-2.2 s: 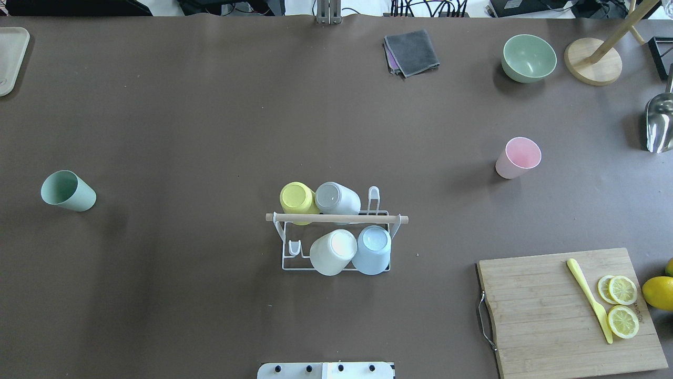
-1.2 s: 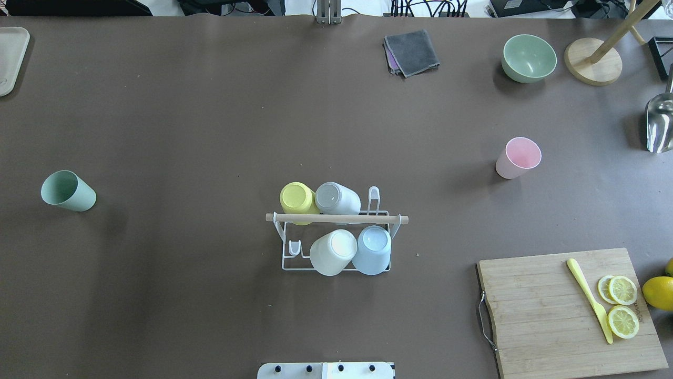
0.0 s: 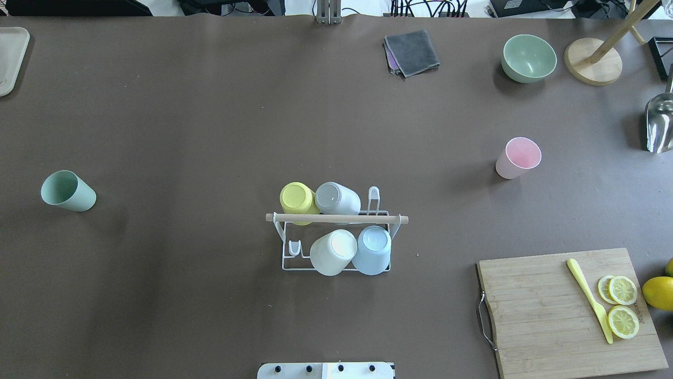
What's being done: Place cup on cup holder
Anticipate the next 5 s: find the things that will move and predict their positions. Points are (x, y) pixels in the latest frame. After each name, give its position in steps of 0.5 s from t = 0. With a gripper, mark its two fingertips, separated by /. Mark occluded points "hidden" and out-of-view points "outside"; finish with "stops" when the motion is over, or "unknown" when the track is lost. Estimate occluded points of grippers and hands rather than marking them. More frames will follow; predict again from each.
robot's left gripper: outside outside outside outside (21, 105)/(29, 153) (65, 131)/(54, 175) (83, 148)/(64, 187) (88, 159)/(70, 197) (92, 167)/(75, 205) (89, 171)/(73, 208) (83, 173)/(66, 210)
robot's right gripper: outside outside outside outside outside outside (665, 104)/outside (601, 103)/(643, 105) (539, 117)/(581, 113) (500, 106)/(540, 97) (489, 104)/(523, 90)

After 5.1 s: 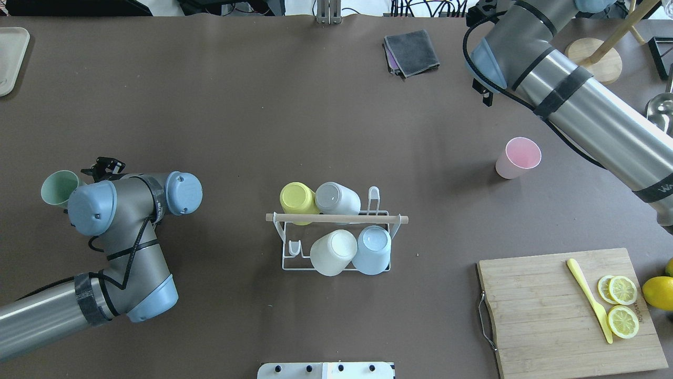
mint green cup: (68, 192) (68, 192) (68, 192) (67, 192) (65, 191) (63, 190) (61, 189) (56, 189) (41, 161) hidden hidden
robot's left gripper: (81, 173)/(65, 211) (77, 175)/(61, 212) (72, 177)/(56, 214) (70, 178)/(53, 214) (66, 177)/(50, 214) (64, 176)/(48, 212) (63, 174)/(47, 211) (56, 178)/(43, 207) (43, 148)/(27, 175) (35, 99)/(21, 132) (44, 76)/(37, 113)
robot's right gripper: (488, 105)/(522, 90) (491, 114)/(523, 96) (487, 110)/(518, 89) (483, 129)/(511, 106) (486, 133)/(512, 110) (488, 139)/(512, 116) (486, 151)/(509, 128) (491, 161)/(512, 136) (494, 164)/(513, 139) (496, 168)/(514, 142) (499, 171)/(517, 145)

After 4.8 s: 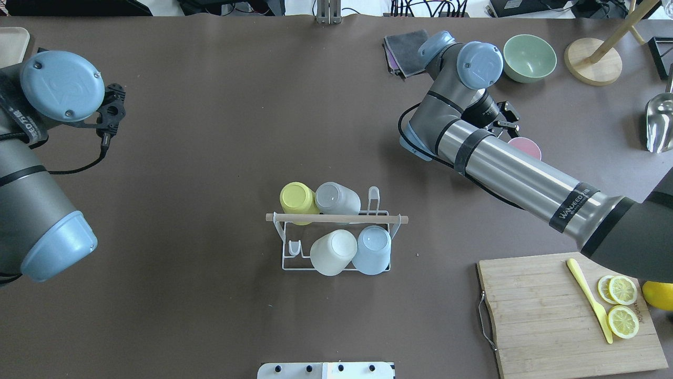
mint green cup: hidden hidden (92, 74) (127, 109) (162, 145) (201, 175) (241, 205) (268, 226) (277, 233) (287, 240) (293, 244)
pink cup: (518, 158) (518, 158) (518, 158) (518, 158) (518, 158) (518, 158) (518, 158) (516, 156) (510, 150) (504, 144) (491, 136)
robot's left gripper: (32, 78)/(24, 115) (72, 82)/(68, 120) (86, 46)/(95, 88) (123, 68)/(135, 108) (174, 125)/(185, 163) (198, 177)/(204, 221) (259, 193)/(262, 236) (299, 211)/(301, 253) (311, 224)/(312, 264) stops
robot's right gripper: (499, 170)/(517, 144) (497, 174)/(516, 149) (497, 174)/(516, 150) (501, 176)/(519, 151) (502, 177)/(521, 153) (502, 179)/(521, 156) (505, 179)/(520, 160) (507, 178)/(520, 160) (517, 177)/(530, 157) (499, 161)/(514, 141) (465, 141)/(481, 124)

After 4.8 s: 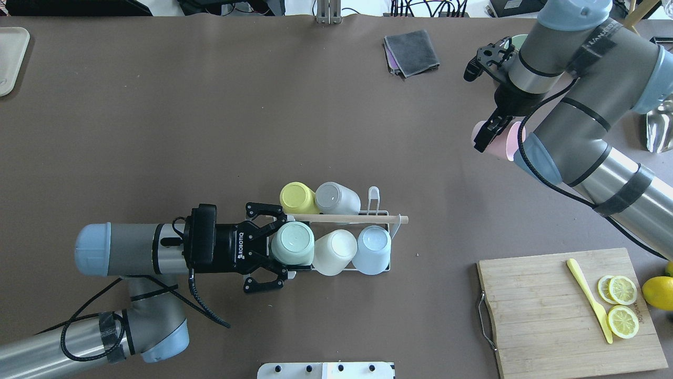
mint green cup: (292, 244) (293, 243) (294, 241) (294, 240) (298, 239) (297, 250) (294, 258) stops
pink cup: (501, 140) (473, 128) (445, 116) (417, 105) (399, 122) (386, 135) (378, 147) (377, 155) (377, 160) (375, 168) (374, 173)
robot's left gripper: (312, 228)/(313, 267) (312, 228)/(313, 267) (312, 226)/(314, 265) (313, 223)/(315, 262) (317, 222)/(319, 261) (317, 219)/(319, 262) (313, 215)/(316, 266) (313, 214)/(316, 266) (311, 197)/(315, 248) (296, 160)/(305, 206) (250, 131)/(266, 170)
robot's right gripper: (477, 149)/(493, 131) (448, 130)/(464, 113) (424, 116)/(439, 99) (398, 108)/(413, 88) (373, 128)/(388, 106) (365, 137)/(382, 114) (358, 156)/(375, 130) (360, 163)/(379, 136) (355, 168)/(376, 142) (354, 174)/(375, 149) (353, 178)/(376, 153)

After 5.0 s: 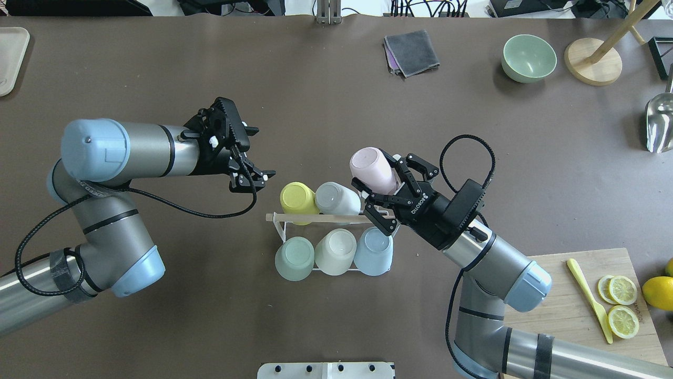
pink cup: (374, 173) (374, 174) (375, 174) (375, 174) (373, 180) (372, 185) (372, 189) stops
robot's left gripper: (255, 132)/(270, 172) (170, 130)/(194, 163) (67, 140)/(102, 167) outside outside outside outside outside stops
robot's right gripper: (353, 178)/(376, 152) (353, 177)/(377, 153) (354, 174)/(378, 151) (353, 179)/(377, 155) (351, 183)/(375, 159) (351, 192)/(383, 158) (351, 191)/(381, 156) (365, 189)/(389, 151) (410, 174)/(426, 141) (484, 161)/(504, 144) (563, 149)/(594, 148)

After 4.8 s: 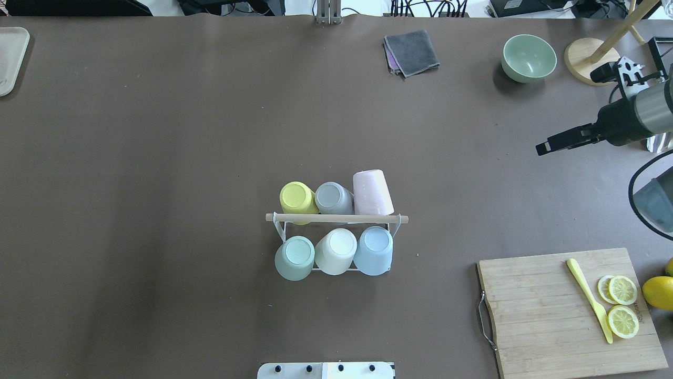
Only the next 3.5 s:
robot's right gripper: (538, 151)/(566, 145) (604, 155)/(641, 159) (652, 169)/outside outside outside outside stops

